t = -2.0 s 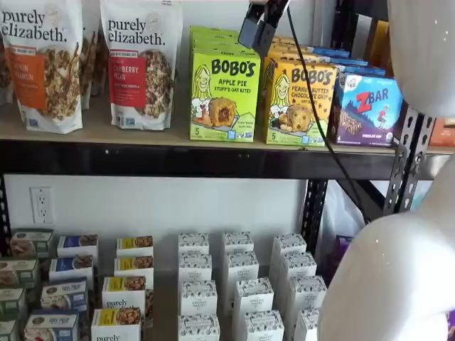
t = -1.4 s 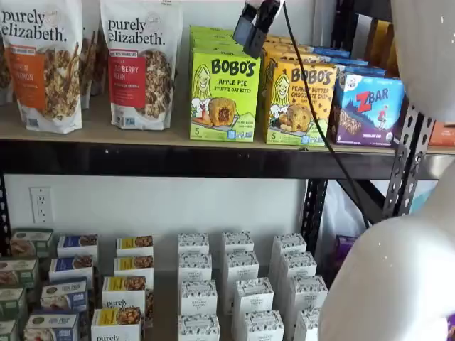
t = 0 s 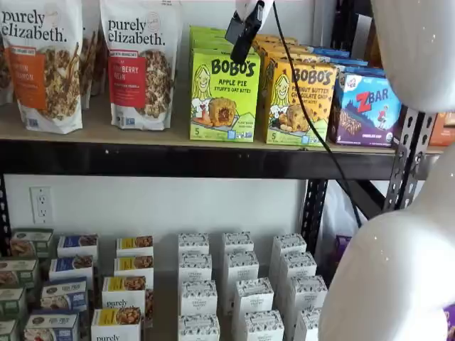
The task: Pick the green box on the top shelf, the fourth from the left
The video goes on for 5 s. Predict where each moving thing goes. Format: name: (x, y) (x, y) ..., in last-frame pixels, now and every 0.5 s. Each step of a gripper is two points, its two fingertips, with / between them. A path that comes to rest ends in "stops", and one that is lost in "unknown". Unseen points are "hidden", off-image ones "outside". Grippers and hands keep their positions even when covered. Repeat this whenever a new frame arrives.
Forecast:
white robot gripper with black fingers: (237, 62)/(230, 40) (237, 72)/(230, 50) (237, 79)/(230, 57) (238, 82)/(231, 60) (239, 84)/(232, 62) (238, 85)/(231, 64) (236, 86)/(230, 68) (234, 87)/(228, 71) (233, 87)/(229, 75) stops

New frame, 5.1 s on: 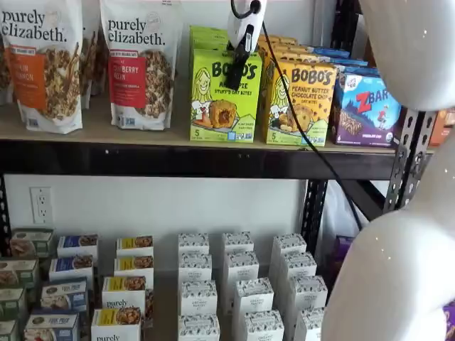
green Bobo's apple pie box: (225, 96) (225, 96) (226, 95) (226, 94) (226, 93) (227, 92) (229, 90) (234, 88) (239, 85) (248, 82) (258, 86)
white robot gripper with black fingers: (231, 89)/(227, 77) (231, 88)/(228, 77) (232, 88)/(228, 77) (232, 87)/(229, 76) (232, 86)/(229, 75) (233, 85)/(229, 74) (236, 83)/(232, 71) (240, 79)/(236, 68) (245, 75)/(241, 64) (254, 71)/(249, 61) (265, 74)/(259, 64)

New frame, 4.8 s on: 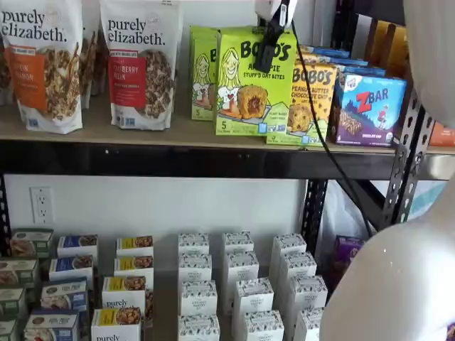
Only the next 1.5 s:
green Bobo's apple pie box: (255, 82) (264, 91) (273, 100) (280, 107)
white robot gripper with black fingers: (262, 71)/(256, 60) (271, 80)/(265, 69) (280, 88)/(274, 77) (288, 95)/(281, 83)

